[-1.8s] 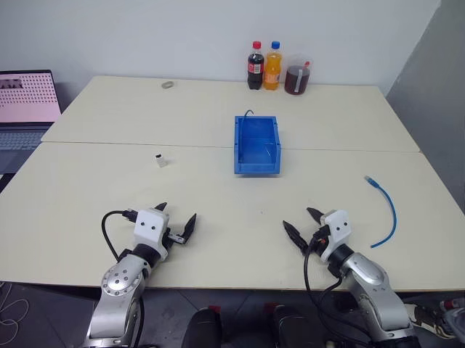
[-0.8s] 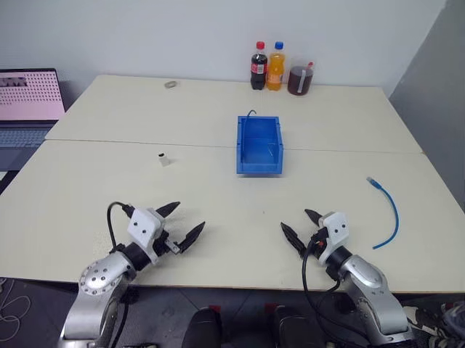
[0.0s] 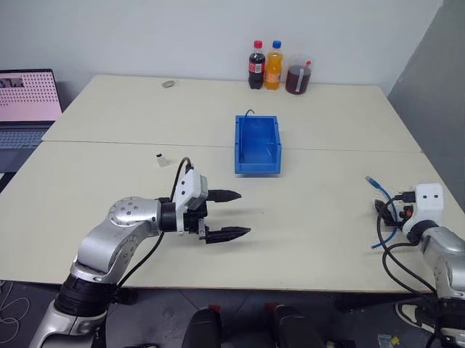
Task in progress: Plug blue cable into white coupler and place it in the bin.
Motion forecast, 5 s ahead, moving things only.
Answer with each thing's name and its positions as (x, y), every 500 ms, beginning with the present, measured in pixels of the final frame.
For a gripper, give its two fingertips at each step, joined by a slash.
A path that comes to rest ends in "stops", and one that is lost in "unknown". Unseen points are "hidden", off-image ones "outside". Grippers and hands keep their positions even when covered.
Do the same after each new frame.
blue network cable: (392, 207) (392, 207) (322, 209) (259, 211) (259, 218) (260, 224) (260, 225) (263, 226) (281, 198) (300, 183) (307, 180)
left gripper: (242, 196)/(251, 229) (243, 201)/(250, 235) (205, 213)/(214, 242) (171, 225)/(183, 250) (186, 218)/(196, 243) (200, 210)/(209, 236) (211, 216)/(217, 236) (218, 225)/(219, 233) (228, 207)/(229, 212) (240, 198)/(242, 204) (244, 196)/(246, 202)
right gripper: (376, 200)/(399, 201) (384, 204)/(390, 202) (308, 206)/(311, 203) (238, 209)/(239, 206) (242, 224)/(243, 210) (246, 238)/(248, 214) (248, 240)/(250, 213) (250, 232)/(256, 207) (250, 234)/(259, 210) (243, 214)/(253, 197) (239, 200)/(244, 189)

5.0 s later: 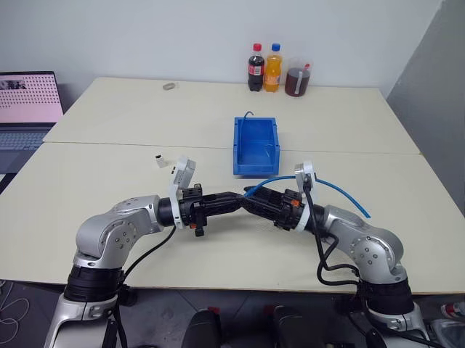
blue network cable: (307, 180) (303, 182) (303, 183) (305, 181) (307, 180) (308, 180) (309, 180) (309, 180) (321, 186) (337, 195) (321, 197)
white coupler: (161, 160) (161, 160) (161, 160) (161, 160) hidden hidden hidden hidden hidden (233, 204) (247, 225)
left gripper: (244, 196)/(246, 202) (242, 199)/(245, 205) (237, 196)/(240, 206) (200, 181)/(219, 196) (158, 172)/(191, 175) (146, 166)/(178, 163) (155, 162)/(176, 160) (160, 159)/(174, 157) (187, 171)/(196, 173) (239, 203)/(242, 212) (255, 223)/(254, 233)
right gripper: (239, 200)/(244, 189) (238, 196)/(240, 191) (238, 197)/(240, 194) (243, 193)/(245, 190) (247, 191)/(249, 188) (249, 191)/(251, 188) (249, 191)/(251, 188) (249, 190)/(251, 187) (257, 197)/(260, 194) (267, 209)/(269, 204) (252, 212)/(254, 207)

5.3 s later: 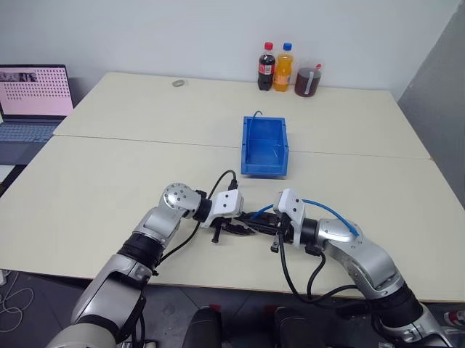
blue network cable: (304, 202) (303, 201) (302, 200) (299, 199) (297, 198) (291, 196) (296, 198) (305, 189) (323, 138) (314, 115) (296, 120)
white coupler: (247, 225) (247, 225) (248, 226) (249, 226) (249, 227) (246, 228) (248, 230) (247, 222) (260, 165) (265, 141) (264, 148)
left gripper: (255, 223)/(255, 233) (255, 223)/(255, 233) (256, 223)/(256, 233) (257, 223)/(257, 234) (257, 224)/(257, 234) (254, 224)/(255, 235) (252, 217)/(251, 239) (238, 202)/(242, 231) (236, 154)/(251, 182) (232, 133)/(251, 158) (225, 130)/(245, 154)
right gripper: (235, 217)/(238, 213) (237, 218)/(240, 214) (237, 219)/(241, 214) (236, 219)/(240, 215) (236, 220)/(240, 216) (234, 221)/(238, 217) (242, 224)/(244, 219) (244, 212)/(246, 207) (263, 155)/(265, 150) (279, 138)/(281, 129) (295, 155)/(298, 138)

